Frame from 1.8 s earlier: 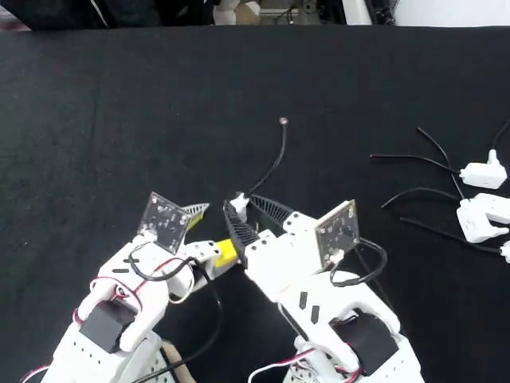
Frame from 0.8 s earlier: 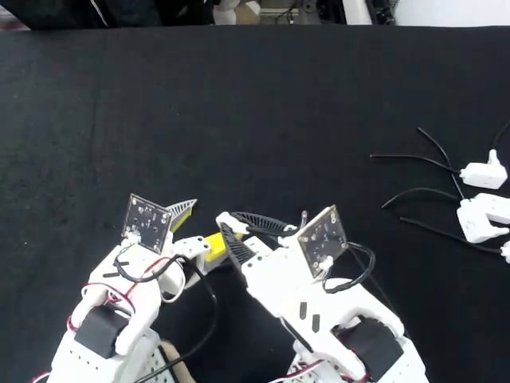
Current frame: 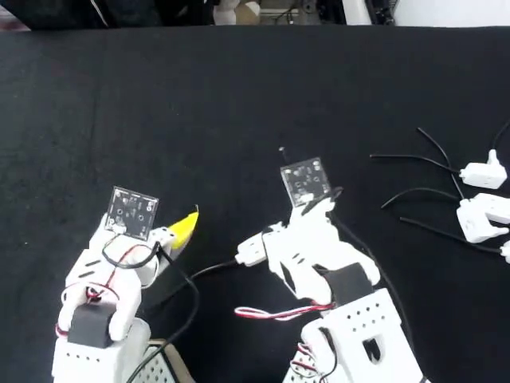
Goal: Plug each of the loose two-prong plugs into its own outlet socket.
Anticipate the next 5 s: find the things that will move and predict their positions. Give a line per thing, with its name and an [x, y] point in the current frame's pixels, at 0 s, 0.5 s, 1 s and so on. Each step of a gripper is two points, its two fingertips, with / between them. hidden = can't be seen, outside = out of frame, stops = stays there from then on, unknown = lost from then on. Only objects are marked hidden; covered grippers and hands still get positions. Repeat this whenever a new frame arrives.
white outlet socket with black cord: [258, 248] [258, 248] [258, 248] [258, 248] [258, 248] [276, 247] [307, 245] [355, 245] [427, 258] hidden hidden
right gripper: [267, 231]/[284, 224] [265, 243]/[282, 235] [262, 239]/[279, 231] [266, 235]/[282, 228] [265, 237]/[281, 229] [281, 238]/[298, 230] [311, 237]/[328, 231] [356, 239]/[374, 235] [428, 256]/[445, 256] [446, 265]/[464, 265] [446, 266]/[507, 270]

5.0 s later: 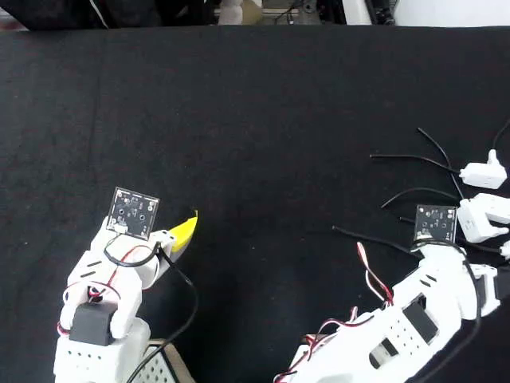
left gripper: [139, 222]/[197, 216] [118, 224]/[176, 211] [106, 234]/[142, 227] [95, 244]/[107, 243] [119, 252]/[127, 253] [122, 255]/[130, 255] stops
right gripper: [446, 266]/[507, 270] [448, 282]/[483, 291] [388, 263]/[411, 267] [328, 245]/[339, 243] [313, 247]/[321, 244] [313, 250]/[321, 247] [320, 258]/[328, 255] stops

